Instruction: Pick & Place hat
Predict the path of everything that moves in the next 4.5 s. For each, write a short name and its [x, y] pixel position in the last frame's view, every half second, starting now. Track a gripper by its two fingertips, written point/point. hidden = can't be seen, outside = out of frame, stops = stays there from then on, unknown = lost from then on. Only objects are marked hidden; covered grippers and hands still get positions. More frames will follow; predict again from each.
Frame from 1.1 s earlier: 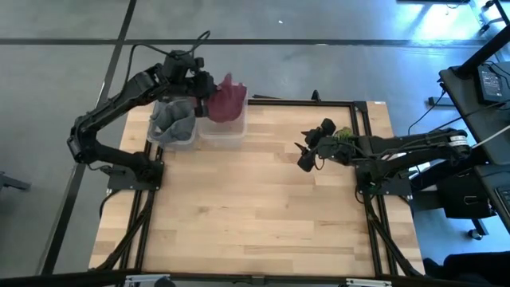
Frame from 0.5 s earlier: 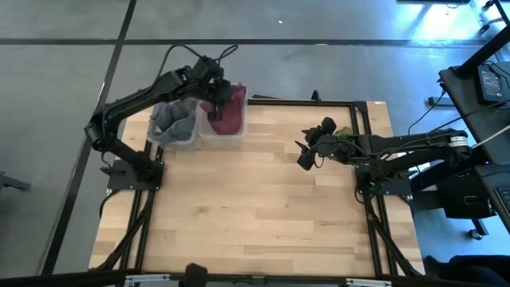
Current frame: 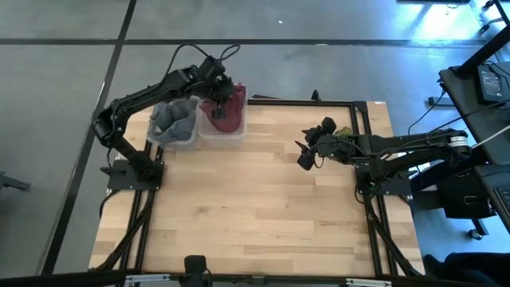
robot's left gripper: [230, 99]/[230, 99] [228, 97]/[229, 101] [221, 92]/[223, 98] [205, 100]/[208, 106] [185, 116]/[188, 122] [189, 123]/[191, 129] [194, 131]/[195, 137] [197, 140]/[198, 147] [198, 141]/[199, 147] [200, 143]/[202, 149]
robot's right gripper: [295, 141]/[302, 131] [296, 141]/[302, 131] [294, 148]/[299, 138] [296, 161]/[298, 151] [307, 161]/[309, 151] [312, 158]/[313, 148] [315, 157]/[317, 147] [317, 155]/[320, 145] stops

